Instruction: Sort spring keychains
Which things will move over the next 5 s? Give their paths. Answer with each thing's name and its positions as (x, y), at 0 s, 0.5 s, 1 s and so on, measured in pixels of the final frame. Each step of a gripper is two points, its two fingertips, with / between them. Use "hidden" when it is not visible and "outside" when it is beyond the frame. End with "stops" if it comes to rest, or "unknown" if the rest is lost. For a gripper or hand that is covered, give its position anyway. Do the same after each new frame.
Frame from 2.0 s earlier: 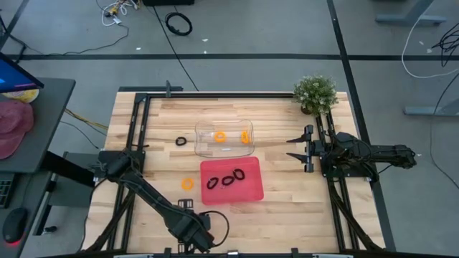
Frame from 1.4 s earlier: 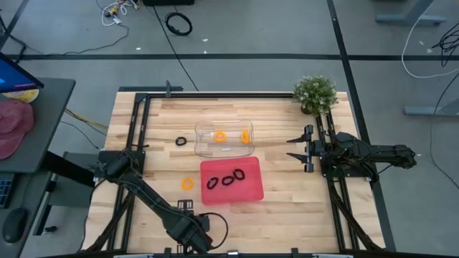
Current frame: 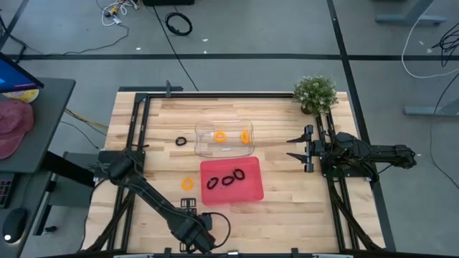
robot's left gripper: (190, 218)/(190, 229) (191, 216)/(191, 227) (187, 215)/(187, 225) (192, 214)/(192, 224) (192, 213)/(192, 224) (187, 217)/(188, 228) (189, 213)/(190, 222) (192, 216)/(192, 216) (197, 189)/(197, 189) (206, 148)/(206, 149) (203, 130)/(207, 136)

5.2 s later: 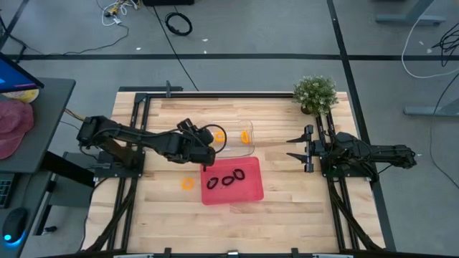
robot's left gripper: (202, 129)/(208, 138) (203, 139)/(208, 148) (201, 153)/(205, 162) (195, 167)/(198, 175) (192, 176)/(192, 186) (198, 171)/(200, 180) (191, 177)/(194, 185) (187, 173)/(191, 180) (187, 172)/(191, 179) (185, 178)/(189, 186) (186, 177)/(189, 185)

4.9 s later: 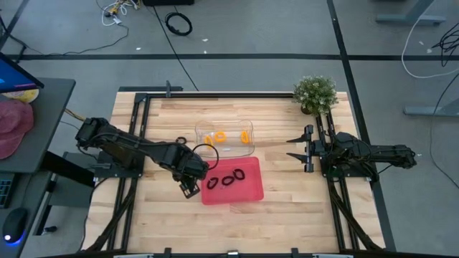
robot's left gripper: (186, 177)/(190, 185) (182, 173)/(186, 181) (183, 169)/(186, 177) (180, 164)/(184, 171) (178, 159)/(182, 166) (173, 156)/(178, 163) (173, 156)/(177, 163) (174, 153)/(178, 160) (175, 147)/(179, 154) (176, 145)/(180, 153) (177, 143)/(181, 150)

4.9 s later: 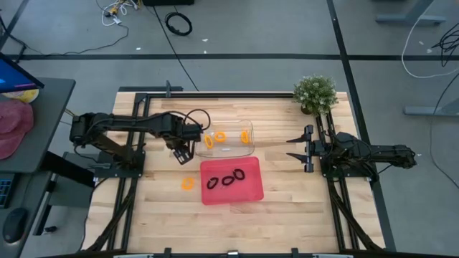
robot's left gripper: (177, 144)/(181, 151) (177, 141)/(181, 148) (176, 139)/(181, 145) (176, 136)/(180, 144) (177, 132)/(179, 140) (177, 132)/(179, 140) (178, 131)/(180, 139) (180, 136)/(183, 144) stops

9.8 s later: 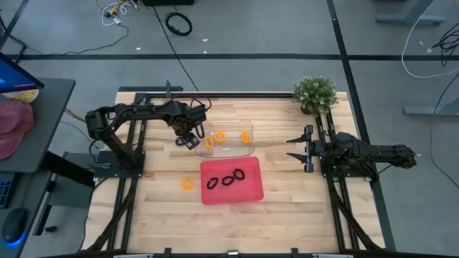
orange spring keychain: (208, 142) (208, 142) (208, 142) (208, 142) (208, 142) (209, 142) (209, 142) (212, 141) (214, 150) (212, 150) (219, 150)
orange spring keychain: (245, 137) (245, 137) (245, 137) (245, 137) (245, 137) (245, 137) (243, 137) (224, 133) (217, 147) (214, 149) (223, 149)
clear plastic container: (224, 138) (224, 138) (224, 138) (224, 138) (224, 138) (224, 138) (224, 138) (217, 132) (224, 135) (231, 137) (237, 139)
pink plastic lid: (232, 181) (232, 181) (232, 181) (232, 181) (232, 181) (232, 181) (232, 181) (232, 181) (232, 183) (232, 186) (233, 193)
black spring keychain: (239, 174) (239, 174) (239, 174) (239, 174) (239, 174) (239, 174) (239, 174) (239, 175) (239, 176) (239, 178) (242, 183)

